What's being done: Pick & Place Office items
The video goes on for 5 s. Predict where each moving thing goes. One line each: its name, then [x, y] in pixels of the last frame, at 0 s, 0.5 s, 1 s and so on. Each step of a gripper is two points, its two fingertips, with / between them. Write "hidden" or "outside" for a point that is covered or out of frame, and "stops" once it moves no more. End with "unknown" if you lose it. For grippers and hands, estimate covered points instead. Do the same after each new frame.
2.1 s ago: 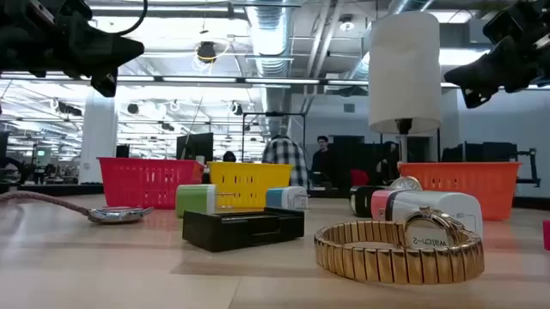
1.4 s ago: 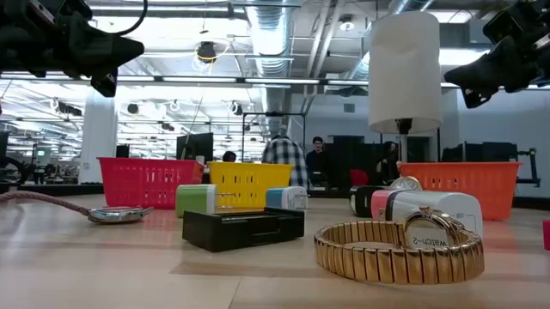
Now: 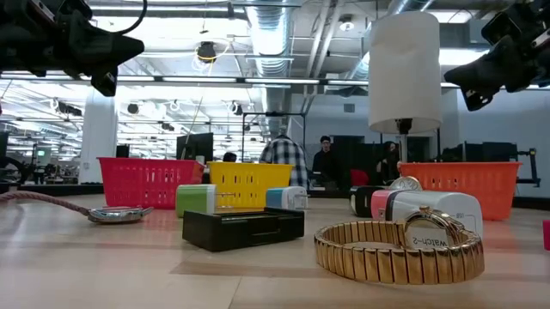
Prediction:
silver watch with brown strap: [73, 207] [73, 207] [73, 207] [73, 207] [73, 207] [73, 207] [73, 207] [74, 206] [76, 204] [90, 194] [143, 127]
robot's left gripper: [143, 47]/[143, 47] [140, 28]/[140, 28] [146, 7]/[143, 3] outside [110, 119]/[100, 100] [20, 191]/[8, 170] [20, 204]/[5, 174] [12, 224]/outside [13, 212]/[10, 208] [125, 179]/[125, 179] [177, 95]/[177, 94]
robot's right gripper: [445, 79]/[445, 79] [443, 68]/[443, 68] [432, 50]/[432, 50] [436, 20]/[436, 20] [408, 6]/[408, 6] [358, 26]/[358, 26] [325, 44]/[325, 44] stops

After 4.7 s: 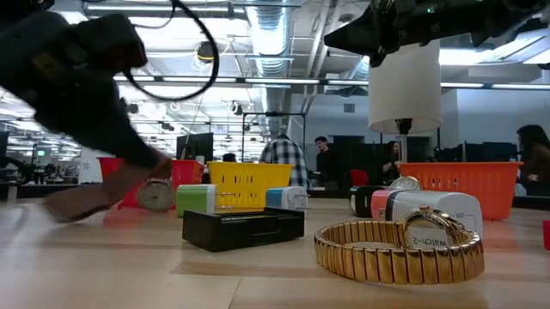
silver watch with brown strap: [116, 188] [162, 86] [187, 80] [180, 142] [179, 176] hidden hidden hidden hidden hidden hidden
robot's left gripper: [157, 161]/[156, 161] [187, 53]/[186, 53] [204, 57]/[204, 57] [197, 121]/[197, 121] [195, 156]/[196, 156] [183, 163]/[186, 165] [186, 145]/[192, 147] [199, 85]/[200, 76] [226, 113]/[222, 102] [224, 157]/[220, 154] [211, 172]/[206, 171]
robot's right gripper: [323, 41]/[323, 41] [323, 42]/[323, 42] [323, 42]/[323, 42] [324, 44]/[324, 44] [324, 51]/[324, 51] [325, 53]/[325, 53] [325, 53]/[325, 53] [325, 55]/[325, 55] [324, 57]/[324, 57] [324, 66]/[324, 66] [324, 66]/[324, 66]

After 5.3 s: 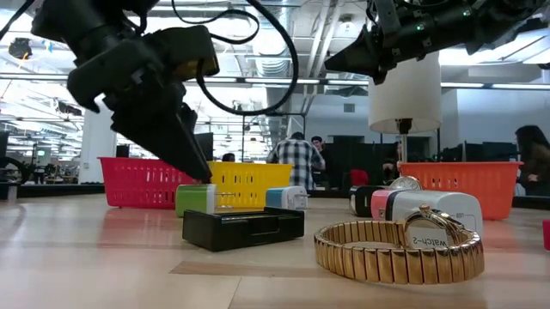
green and white charger: [197, 201] [197, 201] [225, 176] [255, 161] [253, 154] [247, 147] [244, 142] hidden hidden hidden hidden
robot's left gripper: [208, 178]/[202, 178] [201, 204]/[195, 208] [225, 182]/[221, 185] [256, 168]/[257, 171] [257, 106]/[260, 104] [224, 152]/[227, 154] [239, 159]/[243, 160] [238, 162]/[243, 164] [243, 157]/[248, 158] [248, 97]/[252, 93] [246, 70]/[249, 64]
robot's right gripper: [324, 66]/[324, 66] [324, 66]/[324, 66] [324, 66]/[324, 66] [324, 66]/[324, 66] [325, 70]/[325, 70] [324, 68]/[324, 68] [323, 65]/[323, 65] [323, 66]/[323, 66] [324, 64]/[324, 64] [325, 54]/[325, 55] [332, 39]/[329, 46]

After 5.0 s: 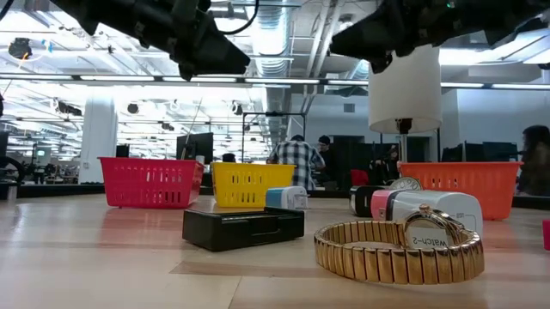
watch with pale pink strap: [412, 192] [412, 192] [412, 192] [412, 192] [412, 192] [412, 192] [412, 192] [421, 192] [411, 148] [397, 93] [354, 6]
pink and white charger: [395, 207] [395, 207] [395, 207] [395, 207] [395, 207] [395, 207] [395, 207] [395, 207] [383, 206] [367, 206] [368, 206]
robot's left gripper: [246, 70]/[249, 64] [246, 74]/[250, 68] [247, 72]/[251, 66] [247, 71]/[251, 65] [247, 71]/[251, 65] [247, 71]/[251, 65] [247, 71]/[251, 65] [247, 71]/[251, 65] [247, 71]/[251, 65] [254, 51]/[253, 43] [256, 28]/[253, 20]
robot's right gripper: [332, 39]/[329, 46] [318, 81]/[317, 87] [403, 136]/[397, 140] [451, 172]/[444, 173] [440, 178]/[434, 179] [442, 187]/[438, 187] [449, 205]/[444, 203] [458, 232]/[452, 229] [444, 216]/[442, 216] [401, 93]/[397, 94] outside

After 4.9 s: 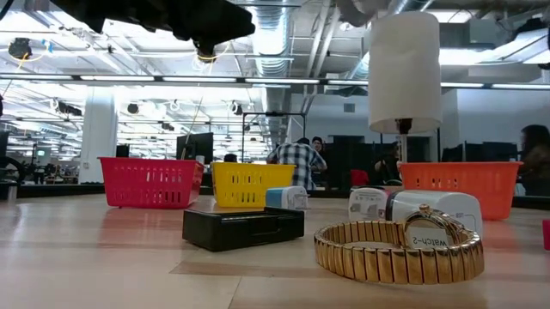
watch with pale pink strap: [359, 3] [333, 15] [307, 14] [280, 21] [273, 42] [237, 73] [192, 105] [181, 145] [179, 170] hidden hidden
robot's left gripper: [255, 28]/[252, 19] [274, 45]/[271, 37] [289, 43]/[290, 29] [289, 43]/[290, 31] [290, 38]/[290, 38] [268, 70]/[268, 70] [206, 109]/[206, 108] [187, 157]/[187, 157] [185, 166]/[186, 166] [195, 129]/[197, 127] [198, 125]/[200, 123]
robot's right gripper: outside outside outside outside [264, 29]/[263, 31] [287, 77]/[285, 76] [293, 75]/[292, 79] [293, 75]/[292, 79] [293, 77]/[291, 80] [294, 68]/[285, 72] outside/[322, 16]

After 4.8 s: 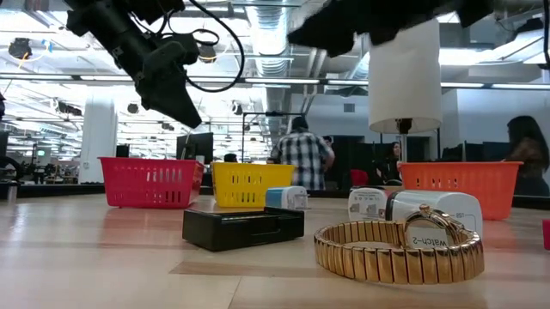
flat red rectangular item: [548, 235] [548, 235] [548, 235] [548, 235] [548, 235] [548, 235] hidden hidden hidden [483, 87] [469, 138]
robot's left gripper: [197, 126]/[199, 124] [199, 125]/[201, 122] [202, 122]/[204, 119] [212, 113]/[214, 110] [217, 107]/[219, 104] [217, 107]/[220, 103] [218, 106]/[220, 103] [219, 105]/[221, 101] [219, 104]/[222, 101] stops
robot's right gripper: [308, 16]/[291, 33] [474, 7]/[458, 68] outside outside outside outside outside outside outside [458, 91]/[459, 97] [457, 150]/[455, 145]

